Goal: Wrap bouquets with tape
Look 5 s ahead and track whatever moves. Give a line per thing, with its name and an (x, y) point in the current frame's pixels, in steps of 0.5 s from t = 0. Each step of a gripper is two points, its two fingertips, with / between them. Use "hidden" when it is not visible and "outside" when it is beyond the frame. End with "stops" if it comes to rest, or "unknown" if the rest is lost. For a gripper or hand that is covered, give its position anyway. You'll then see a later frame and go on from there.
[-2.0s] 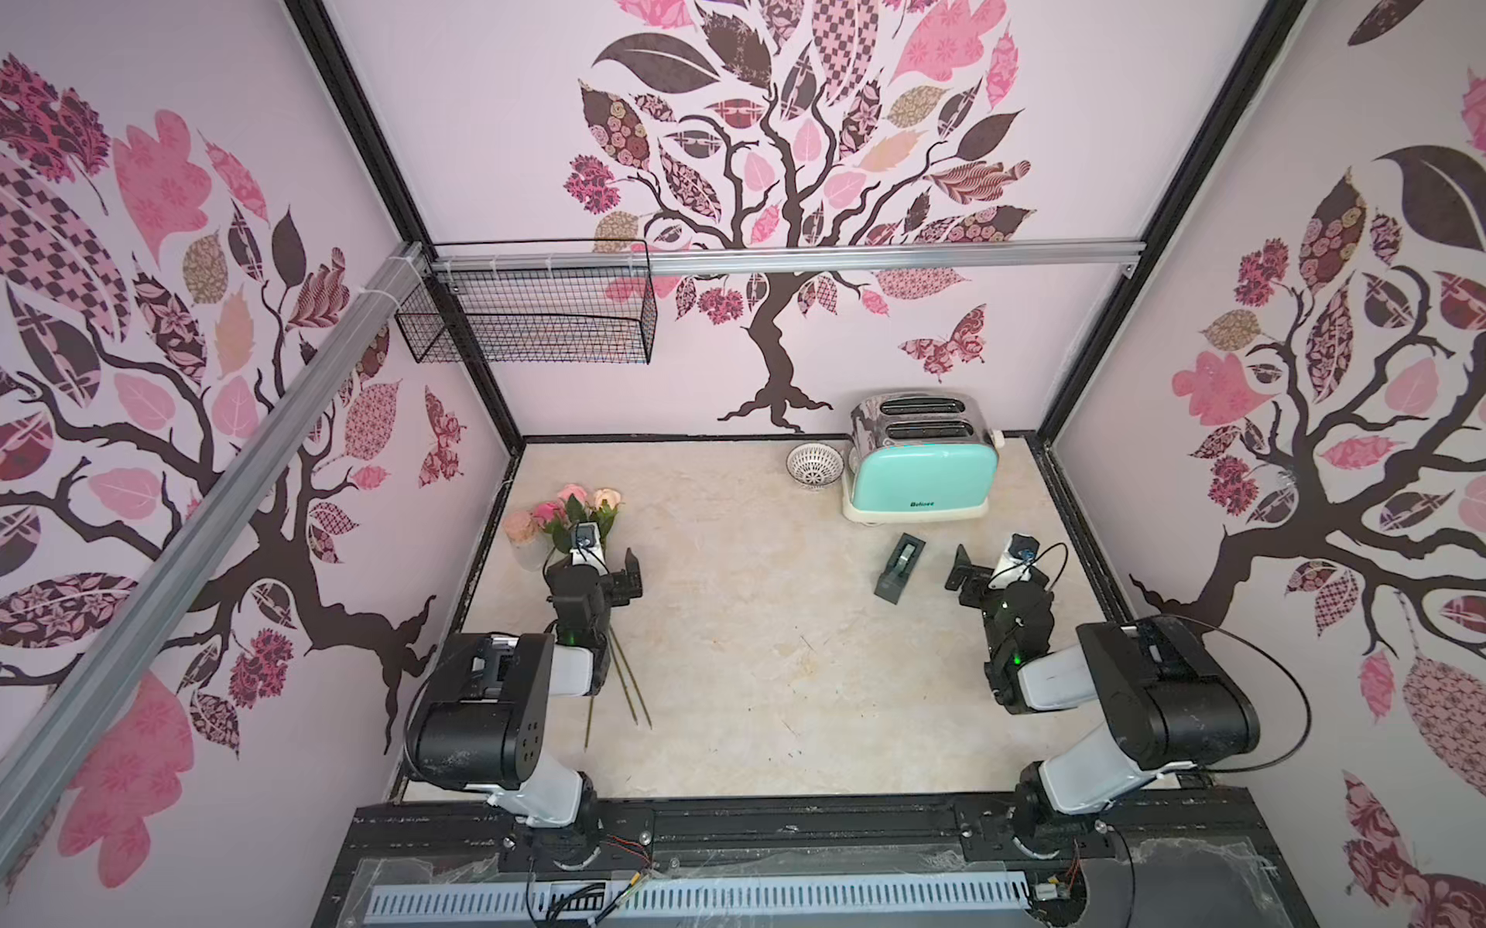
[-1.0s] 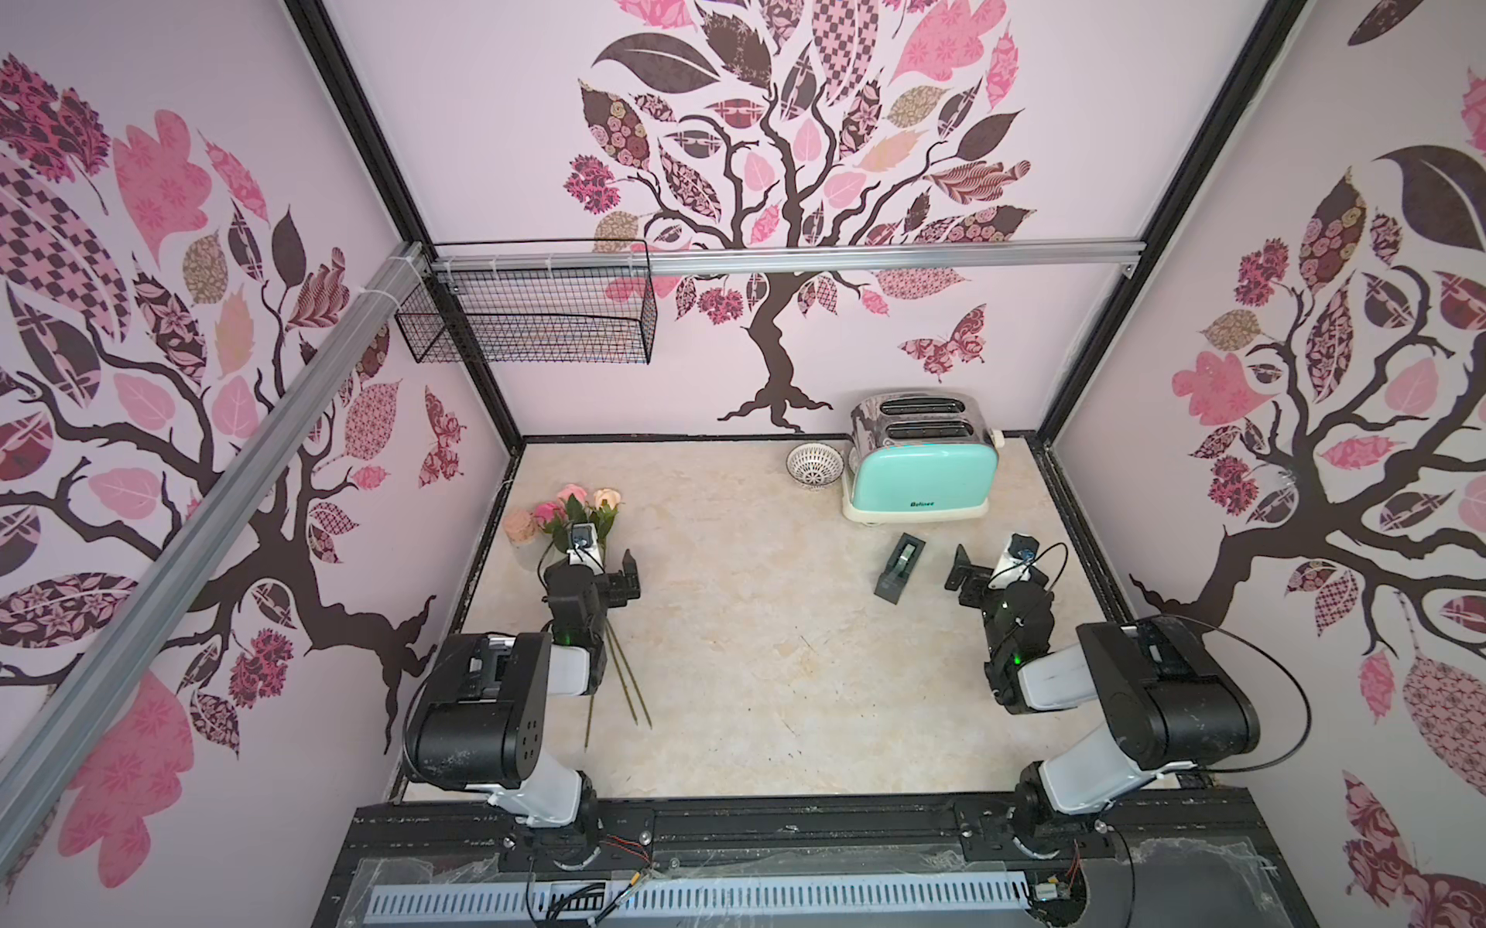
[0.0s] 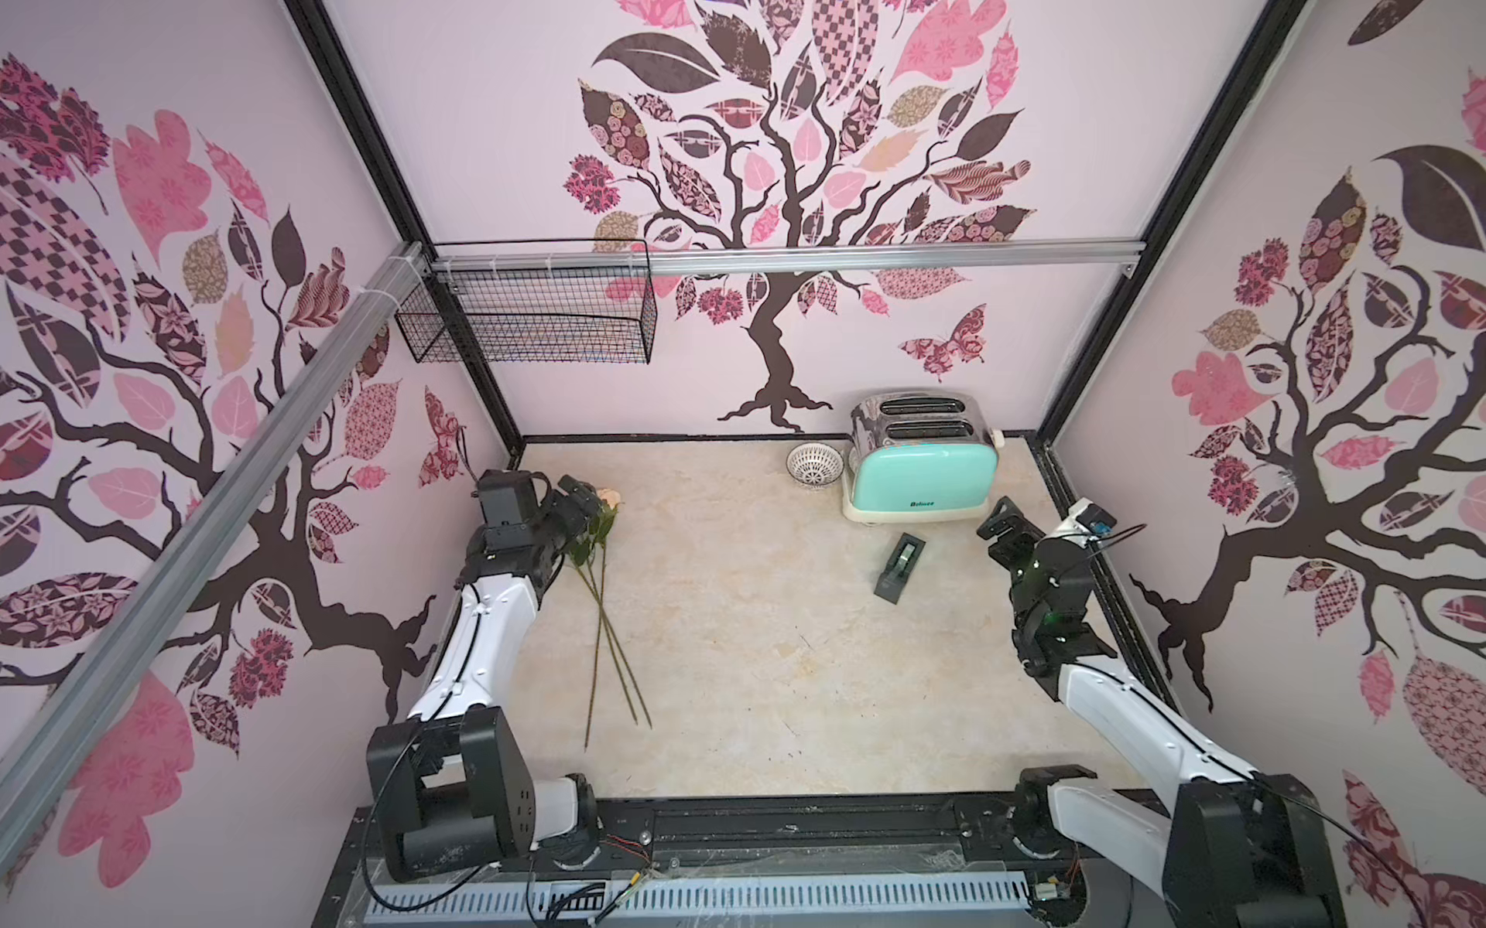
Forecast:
bouquet of roses: (594, 585) (594, 585) (594, 585) (594, 585) (594, 585) (601, 581) (625, 560) (666, 523) (685, 513) stops
robot's left gripper: (557, 529)/(590, 488) (556, 577)/(593, 545) (563, 611)/(603, 590) (571, 605)/(607, 590) (583, 598)/(603, 591) (599, 594)/(599, 594) (626, 551)/(626, 551) (673, 527)/(673, 527) (693, 520)/(693, 520) stops
robot's right gripper: (1004, 499)/(1048, 534) (942, 496)/(981, 523) (918, 498)/(960, 520) (916, 500)/(960, 521) (918, 500)/(961, 520) (918, 503)/(961, 523) (908, 510)/(950, 529) (820, 526)/(855, 524) (737, 559)/(762, 546) (694, 576)/(714, 562) (701, 581)/(706, 577)

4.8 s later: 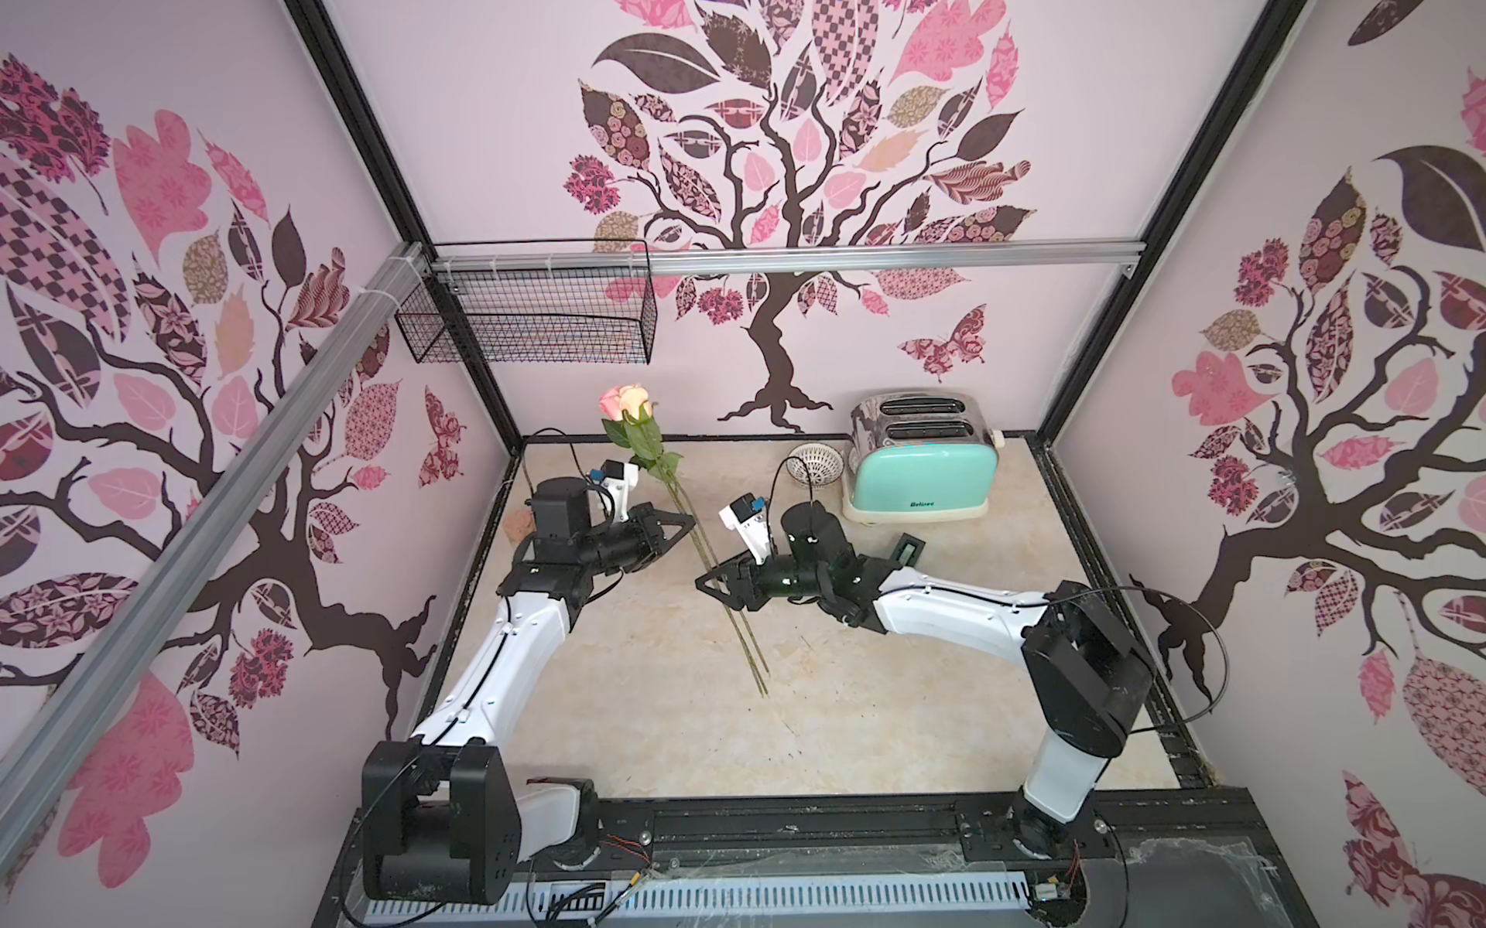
bouquet of roses: (685, 513) (683, 513) (681, 517) (682, 519) (684, 517) (677, 532) (673, 542) (668, 551) (658, 562) (665, 588) (664, 588)
dark tape dispenser: (899, 566) (899, 566) (899, 566) (899, 566) (899, 566) (899, 566) (899, 566) (896, 566) (861, 568) (829, 556) (824, 556)
robot's left gripper: (694, 523)/(694, 523) (691, 526)/(694, 523) (691, 532)/(699, 524) (699, 523)/(701, 521) (698, 519)/(699, 519) (692, 532)/(692, 531) (693, 546)/(693, 545) (691, 554)/(691, 553) (681, 560)/(681, 559) (686, 591)/(687, 590) (687, 584)/(687, 584)
robot's right gripper: (696, 584)/(709, 575) (703, 580)/(704, 578) (704, 581)/(705, 580) (706, 585)/(707, 584) (706, 583)/(729, 569) (823, 525)/(870, 532) (891, 506)/(938, 531) (894, 542)/(924, 560) (863, 549)/(885, 559) (819, 535)/(843, 544) (822, 548)/(859, 564)

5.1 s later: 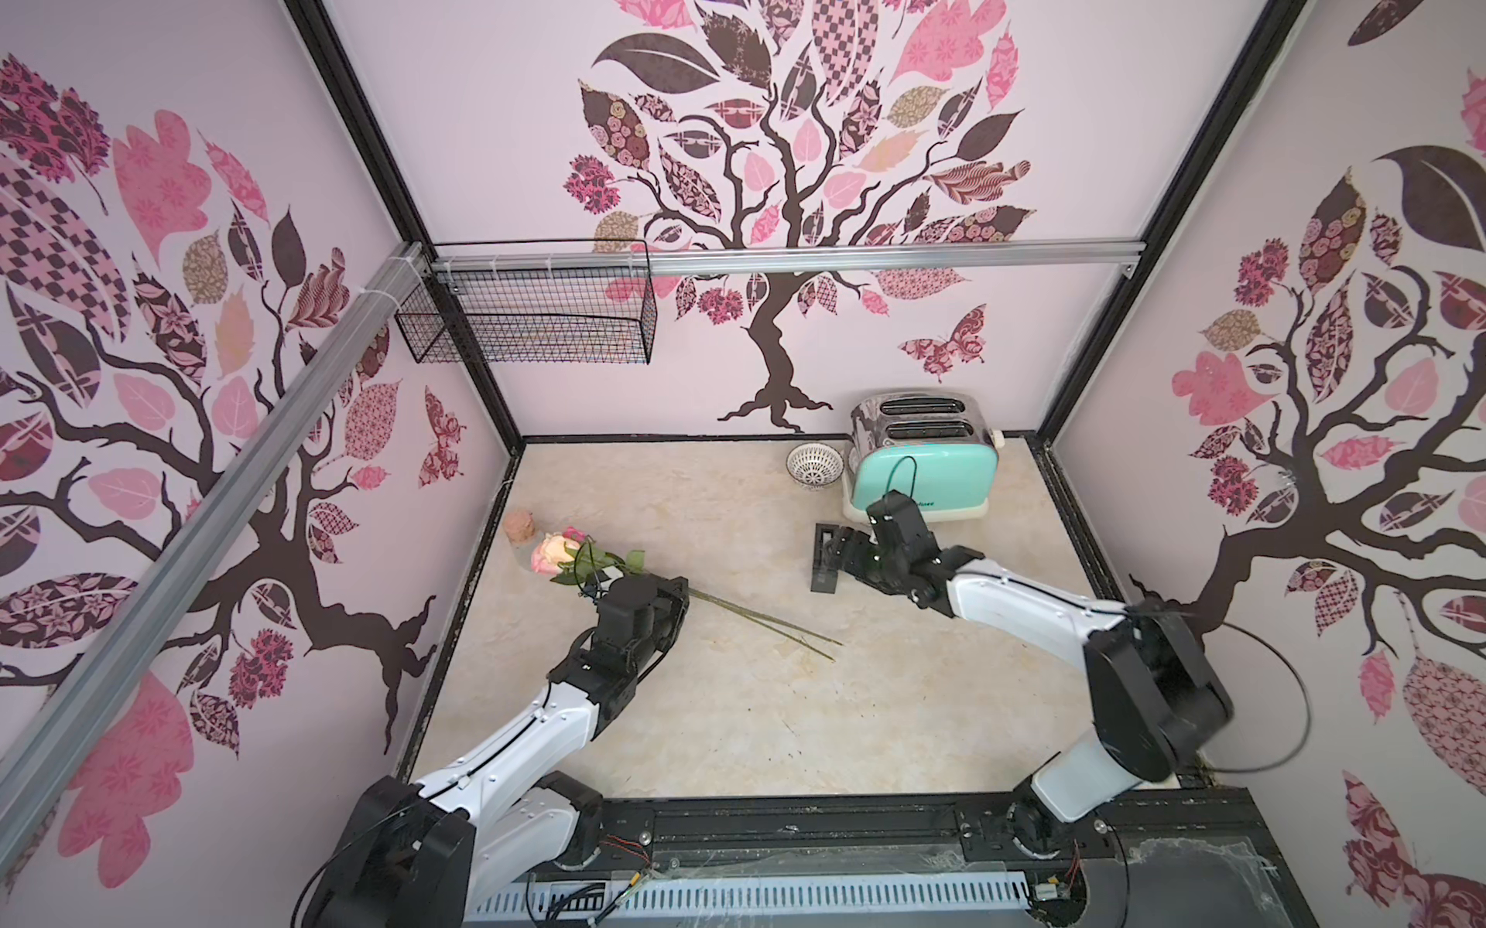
bouquet of roses: (664, 587) (665, 587) (666, 587) (666, 587) (666, 587) (669, 587) (678, 582) (711, 581) (741, 578) (760, 574) (773, 569)
robot's left gripper: (686, 584)/(686, 583) (689, 585)/(689, 585) (690, 586)/(690, 585) (690, 586)/(690, 586) (690, 586)/(690, 586) (690, 588)/(691, 587) (699, 580)/(699, 579) (722, 586)/(723, 586) (754, 571)/(754, 570) (775, 568)/(775, 567) (784, 563)/(784, 562)
robot's right gripper: (826, 547)/(860, 564) (827, 560)/(838, 575) (819, 572)/(826, 587) (821, 574)/(825, 586) (817, 572)/(820, 580) (817, 573)/(817, 574) (821, 542)/(821, 542) (825, 545)/(825, 545) (823, 570)/(823, 571) (815, 576)/(815, 576) (814, 582)/(814, 582)

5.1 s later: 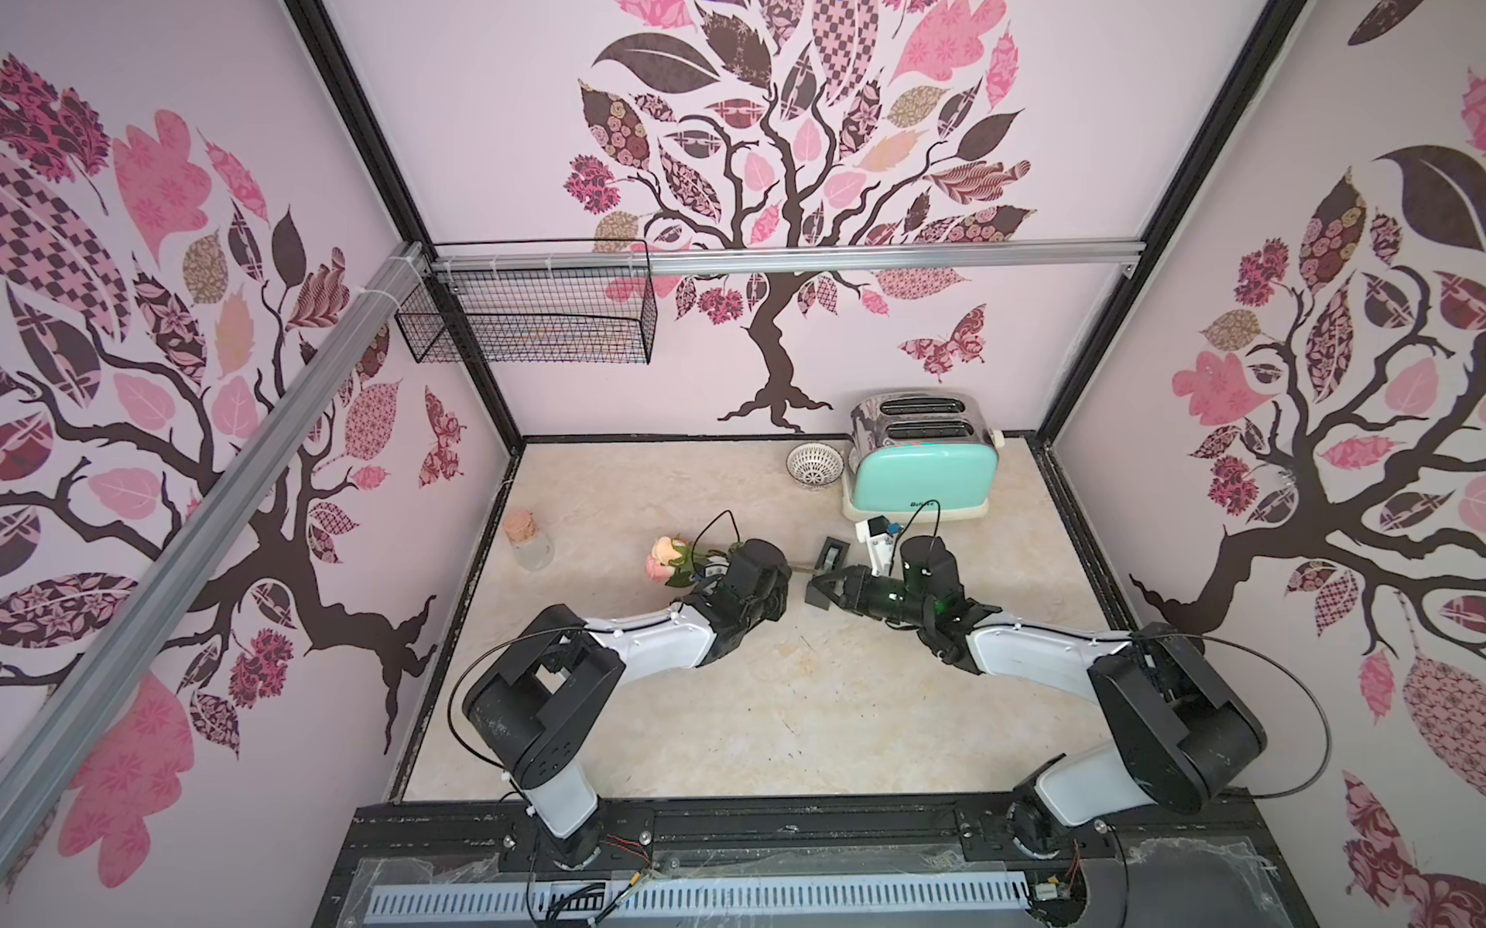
robot's right gripper: (814, 581)/(814, 582) (819, 587)/(820, 587) (815, 594)/(826, 597) (837, 582)/(852, 579) (833, 555)/(849, 545) (821, 570)/(832, 558) (817, 571)/(828, 558) (815, 576)/(827, 560) (817, 564)/(831, 548) (815, 542)/(831, 527) (829, 531)/(848, 518)

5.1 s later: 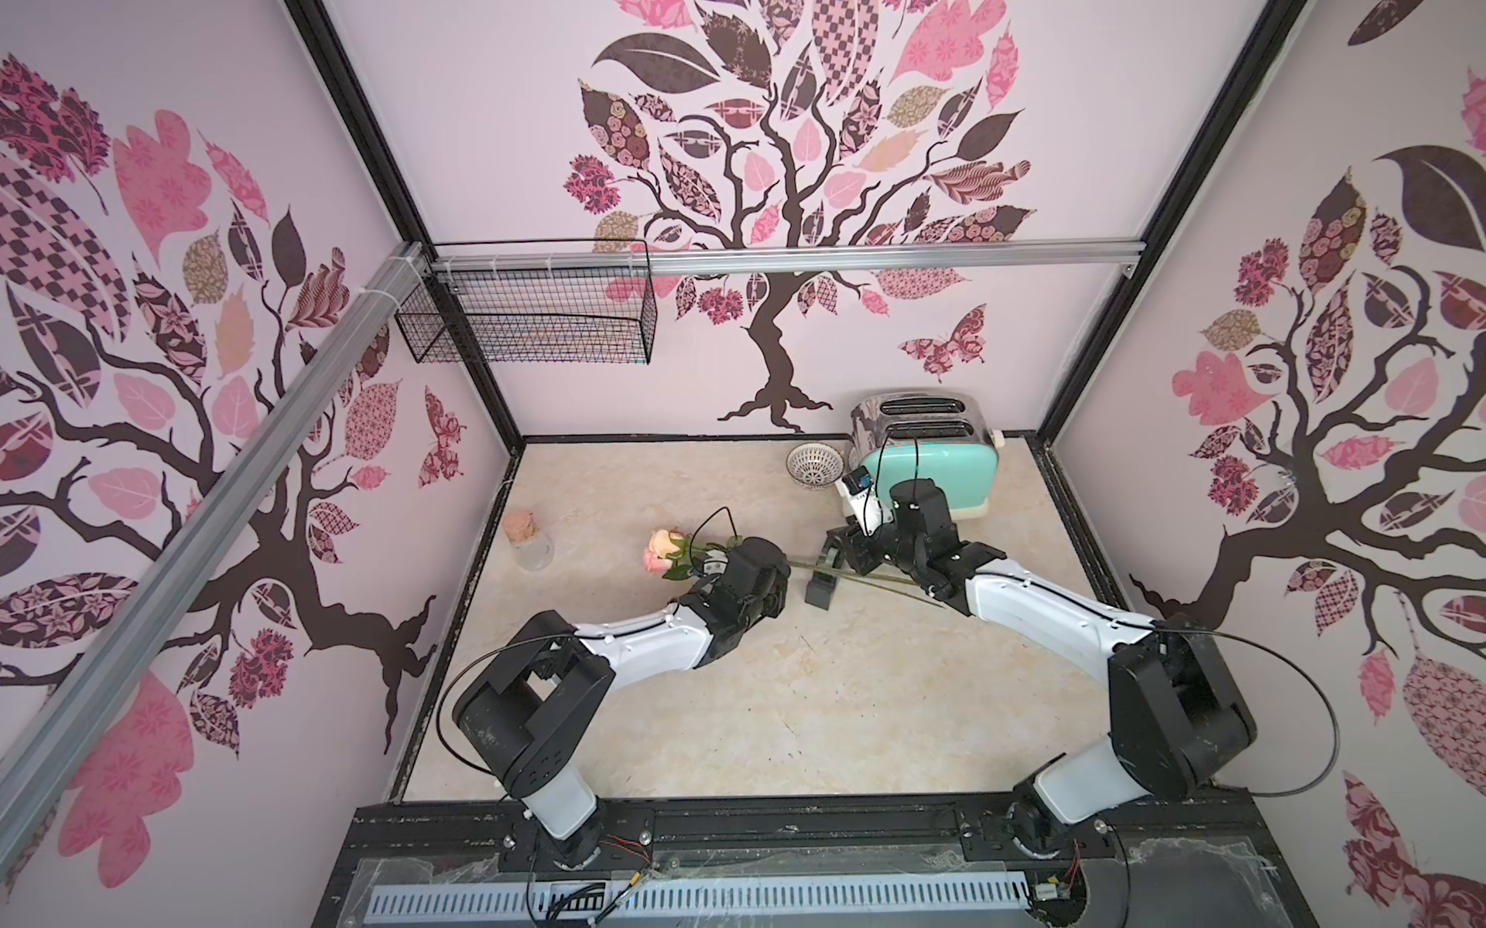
robot's right gripper: (829, 533)/(847, 521) (814, 541)/(830, 529) (810, 577)/(825, 559) (815, 555)/(833, 534) (816, 555)/(829, 542) (816, 566)/(825, 552) (814, 577)/(822, 564) (815, 574)/(822, 562) (816, 572)/(821, 563) (815, 570)/(817, 566) (812, 573)/(825, 552)

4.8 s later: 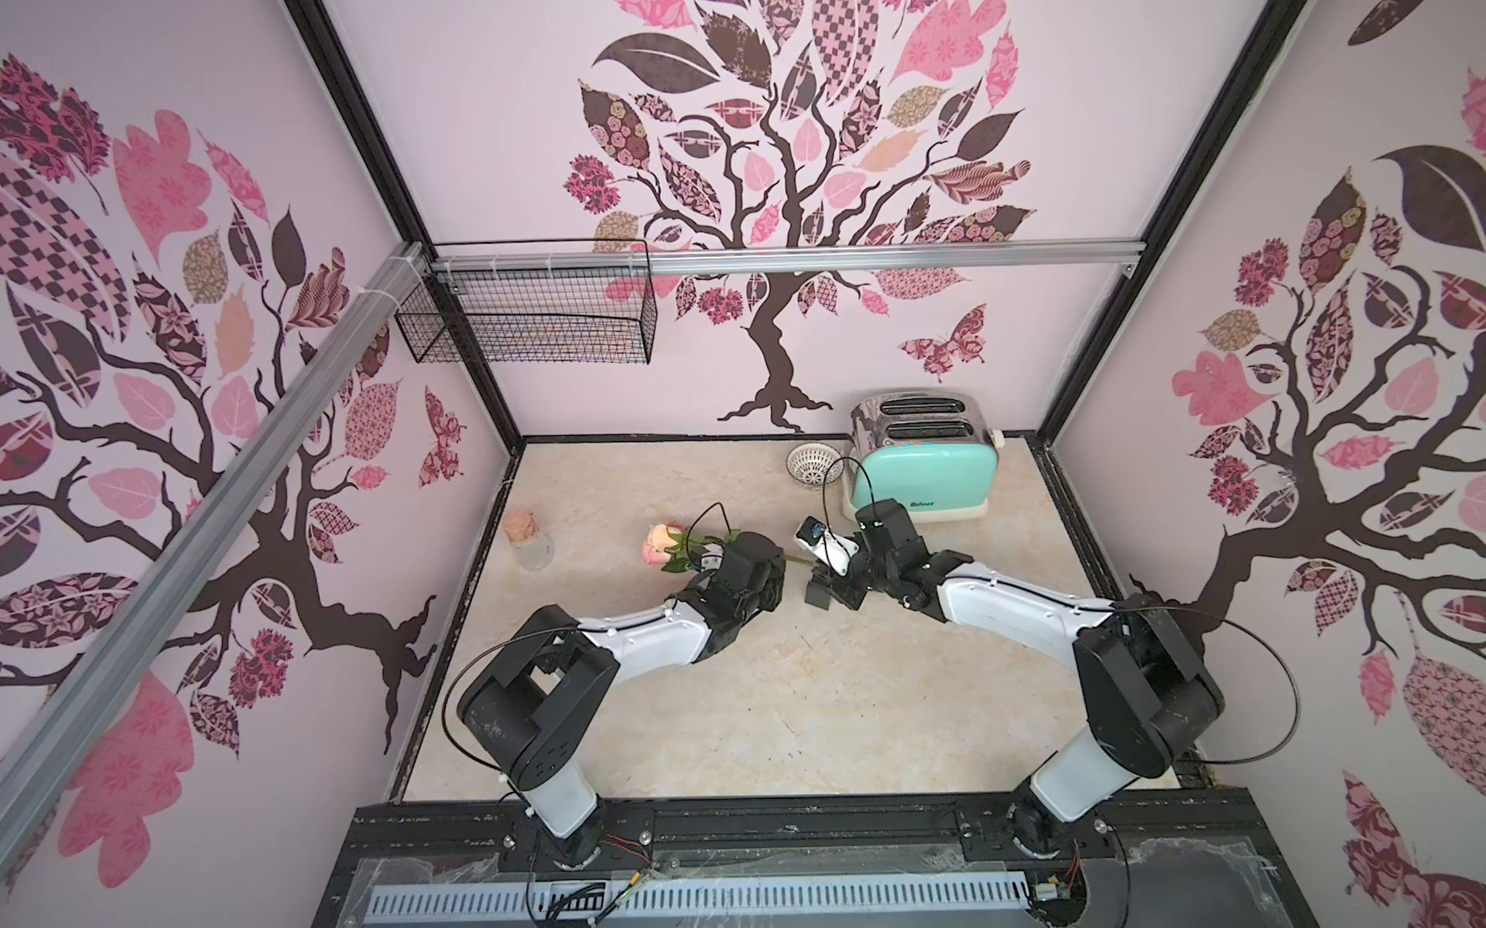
bouquet of roses: (771, 559) (771, 557) (773, 555) (776, 552) (776, 550) (776, 550) (776, 550) (776, 550) (776, 550) (785, 541) (794, 533)
robot's left gripper: (781, 553)/(781, 553) (782, 554)/(782, 553) (782, 554)/(783, 553) (786, 543)/(786, 543) (786, 544)/(786, 543) (788, 543)/(788, 542) (788, 543)/(788, 542) (787, 543)/(787, 543) (786, 542)/(786, 541) (766, 554)/(768, 538) (749, 561)/(751, 545)
robot's right gripper: (814, 571)/(819, 563) (816, 566)/(832, 543) (840, 561)/(859, 542) (827, 552)/(841, 536) (824, 560)/(839, 546) (820, 573)/(833, 559) (818, 567)/(828, 555) (818, 568)/(825, 559) (819, 566)/(820, 564) (832, 570)/(833, 568) (835, 557)/(836, 555)

